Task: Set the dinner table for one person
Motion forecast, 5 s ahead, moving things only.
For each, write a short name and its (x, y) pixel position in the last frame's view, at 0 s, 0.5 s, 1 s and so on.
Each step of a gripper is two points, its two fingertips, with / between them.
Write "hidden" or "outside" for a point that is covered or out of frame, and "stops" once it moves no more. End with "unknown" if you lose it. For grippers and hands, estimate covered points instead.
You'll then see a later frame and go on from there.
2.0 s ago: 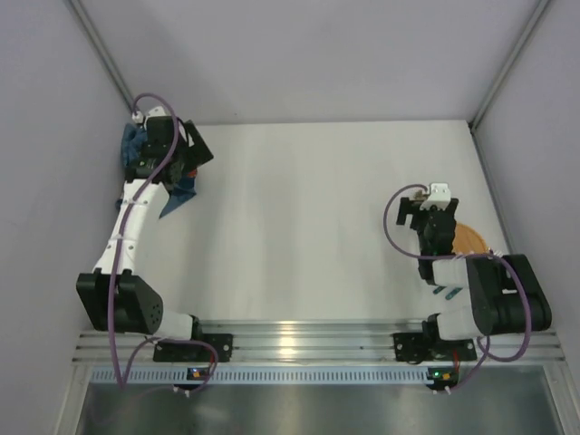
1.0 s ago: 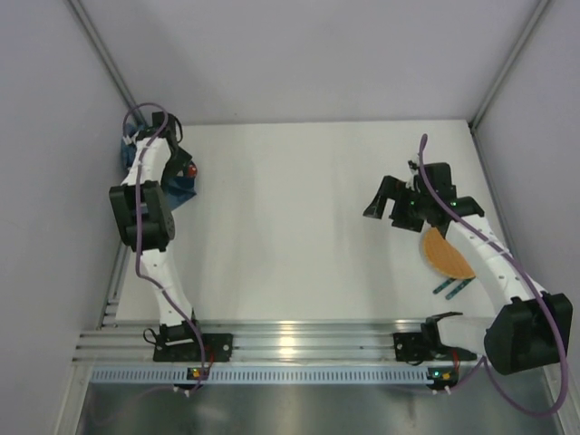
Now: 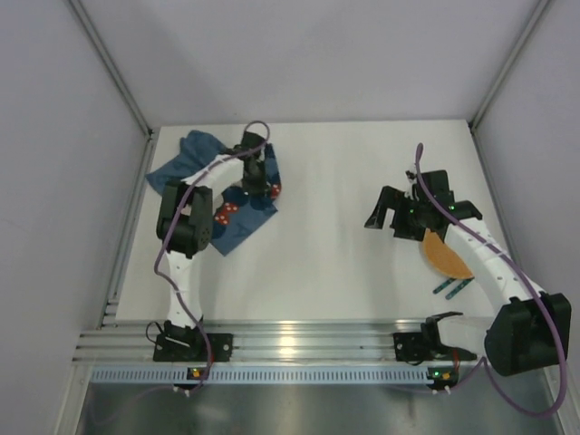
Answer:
blue cartoon placemat: (216, 190) (257, 201) (257, 201) (257, 201) (258, 201) (270, 202) (303, 209) (300, 224) (297, 235) stops
robot's left gripper: (261, 196)/(261, 196) (260, 203)/(289, 204) (226, 224)/(257, 216) (215, 246)/(245, 234) (203, 266)/(228, 247) (225, 243)/(227, 241) (224, 231)/(224, 231) (207, 251)/(207, 251) (196, 268)/(217, 245) (204, 243)/(229, 223) (214, 242)/(240, 225)
robot's right gripper: (367, 225)/(394, 234) (357, 216)/(383, 225) (336, 187)/(357, 199) (314, 174)/(332, 187) (315, 192)/(315, 193) (339, 201)/(339, 201) (389, 220)/(389, 221) (397, 254)/(397, 254) (389, 250)/(413, 263) (416, 194)/(443, 209) (432, 196)/(451, 209)

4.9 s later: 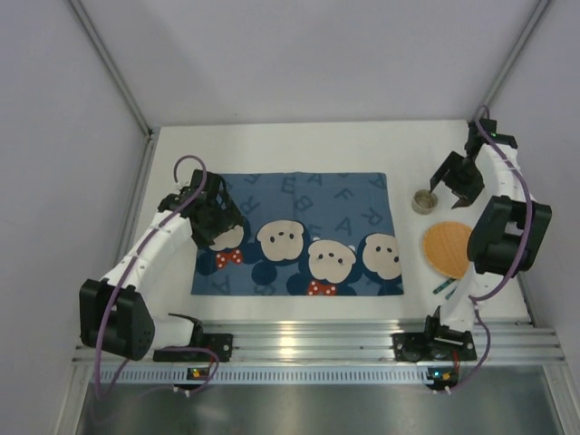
small beige cup: (423, 201) (425, 203) (400, 182) (361, 185) stops
round orange woven plate: (455, 249) (455, 249) (455, 249) (455, 249) (455, 249) (455, 249) (456, 248) (442, 241) (413, 237) (412, 236) (408, 230)
robot's left gripper: (214, 242)/(240, 225) (212, 240)/(238, 224) (212, 242)/(239, 226) (212, 240)/(239, 224) (215, 238)/(243, 224) (272, 228)/(299, 223) (285, 235)/(313, 232) (276, 244)/(304, 240) (277, 242)/(305, 238) (276, 246)/(304, 243) (271, 249)/(300, 245)
robot's right gripper: (433, 193)/(453, 207) (431, 212)/(434, 214) (406, 189)/(408, 190) (366, 191)/(370, 192) (375, 189)/(394, 197) (461, 215)/(480, 233) (470, 228)/(486, 247) (450, 235)/(467, 252) (430, 219)/(447, 236) (437, 234)/(454, 251) (425, 240)/(427, 243)

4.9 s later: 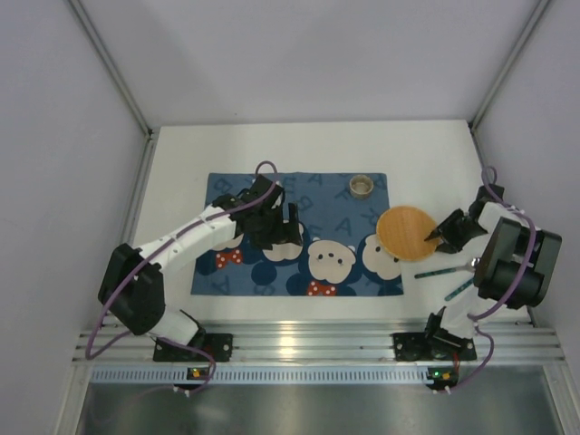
round orange woven plate: (407, 233) (411, 214) (408, 194) (329, 204) (293, 222) (290, 230) stops
robot's left gripper: (273, 248)/(301, 244) (270, 249)/(298, 245) (270, 242)/(299, 238) (249, 231)/(280, 225) (224, 233)/(256, 222) (216, 242)/(247, 230) (229, 235)/(261, 226) (251, 224)/(282, 218) (255, 230)/(285, 225) (252, 235)/(282, 230) (243, 240)/(273, 235)
robot's right gripper: (427, 241)/(434, 249) (430, 226)/(431, 227) (432, 201)/(432, 202) (359, 189)/(359, 190) (314, 218)/(315, 219) (314, 224)/(315, 225) (320, 223)/(345, 226) (424, 212)/(456, 230) (432, 229)/(461, 251) (442, 251)/(468, 274) (436, 260)/(454, 280)

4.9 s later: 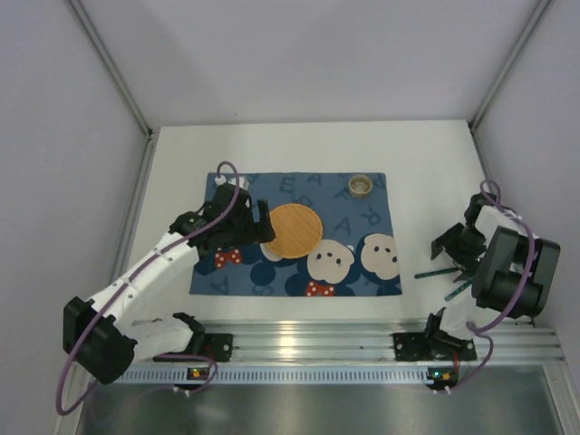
green-handled spoon: (453, 269) (448, 257) (365, 198) (347, 219) (340, 228) stops
green-handled fork: (476, 278) (476, 278) (476, 278) (476, 278) (476, 278) (476, 278) (475, 278) (472, 274) (435, 231) (367, 190) hidden
robot's left gripper: (244, 240)/(274, 235) (242, 242)/(273, 238) (245, 234)/(275, 230) (233, 235)/(265, 229) (225, 246)/(256, 238) (239, 245)/(270, 240) (246, 236)/(277, 232) (244, 236)/(275, 232) (251, 222)/(282, 218) (308, 192)/(339, 200) (322, 206)/(352, 219)
robot's right gripper: (435, 260)/(456, 281) (443, 263)/(444, 264) (364, 201)/(366, 201) (340, 233)/(341, 233) (336, 231)/(352, 229) (444, 241)/(470, 257) (468, 271)/(490, 292) (468, 272)/(470, 274) (436, 236)/(437, 237) (352, 181)/(353, 182) (342, 194)/(344, 194)

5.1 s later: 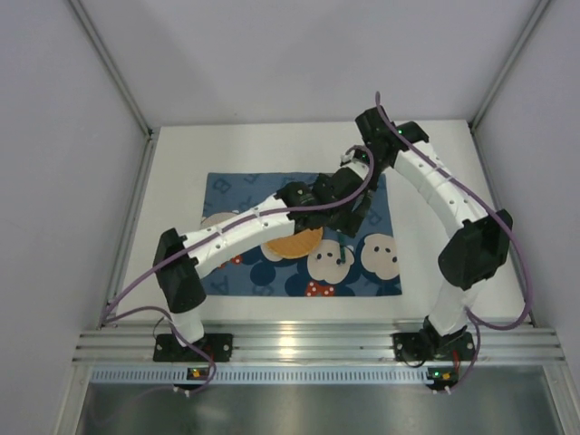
green-handled fork: hidden (348, 209) (346, 223) (324, 223) hidden (237, 226) stops
robot's left gripper: (324, 210)/(353, 225) (334, 225)/(340, 230) (331, 227)/(334, 230) (296, 231)/(300, 233) (232, 233)/(236, 233) (236, 245)/(240, 245) (233, 251)/(237, 251) (224, 253)/(238, 252) (207, 231)/(234, 229) (180, 220)/(210, 213) (185, 221)/(213, 215)
robot's right gripper: (342, 195)/(344, 195) (348, 202)/(349, 202) (331, 198)/(355, 209) (335, 188)/(362, 200) (348, 189)/(374, 202) (348, 202)/(375, 214) (349, 208)/(375, 219) (353, 207)/(379, 217) (356, 207)/(382, 216) (380, 186)/(409, 189) (403, 203)/(432, 202)

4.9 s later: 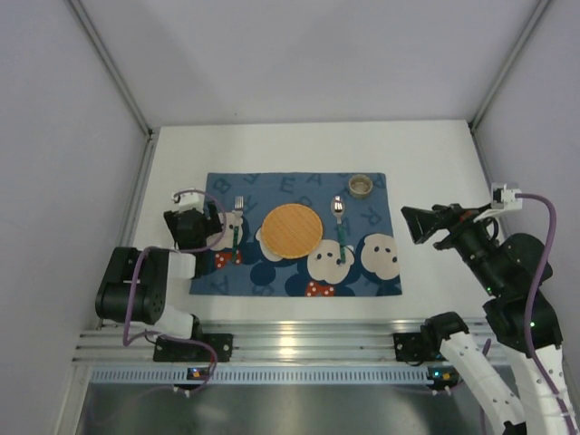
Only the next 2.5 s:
robot's left gripper: (183, 222)/(211, 215) (190, 212)/(219, 208) stops
robot's right gripper: (405, 205)/(434, 204) (386, 201)/(417, 201) (389, 220)/(421, 225) (415, 218)/(445, 227) (403, 205)/(434, 205) (404, 202)/(436, 202)

